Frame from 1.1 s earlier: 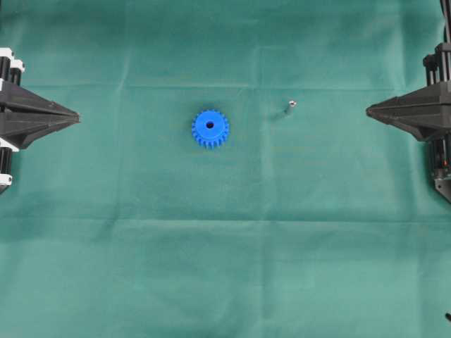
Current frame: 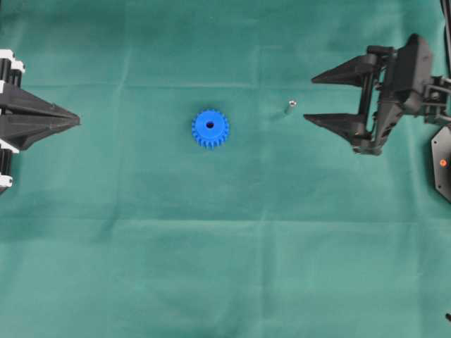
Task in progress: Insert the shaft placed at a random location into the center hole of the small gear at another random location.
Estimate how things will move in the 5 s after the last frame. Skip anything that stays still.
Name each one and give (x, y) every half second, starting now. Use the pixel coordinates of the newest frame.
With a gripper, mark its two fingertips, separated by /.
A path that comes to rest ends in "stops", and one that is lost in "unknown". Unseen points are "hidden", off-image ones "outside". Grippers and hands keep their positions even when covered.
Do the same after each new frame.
small metal shaft: (290, 108) (290, 108) (290, 108) (290, 108) (290, 107) (291, 95) (288, 95) (256, 101) (225, 107) (212, 111) (211, 114)
robot's right gripper: (301, 117)/(308, 76) (286, 118)/(295, 81) (280, 118)/(289, 84) (284, 104)/(285, 98) (284, 103)/(285, 98) (286, 91)/(287, 86) (281, 91)/(283, 85) (241, 98)/(242, 92) (210, 105)/(211, 98) (201, 108)/(202, 101) (201, 110)/(202, 104)

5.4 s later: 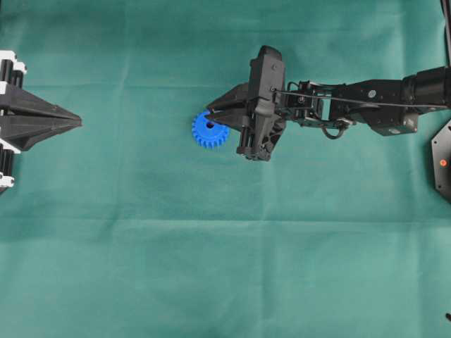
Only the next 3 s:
robot's right gripper: (202, 114)/(203, 108) (201, 114)/(202, 108) (199, 109)/(200, 103) (199, 115)/(200, 109) (201, 118)/(202, 112) (201, 123)/(202, 117) (200, 123)/(201, 117)

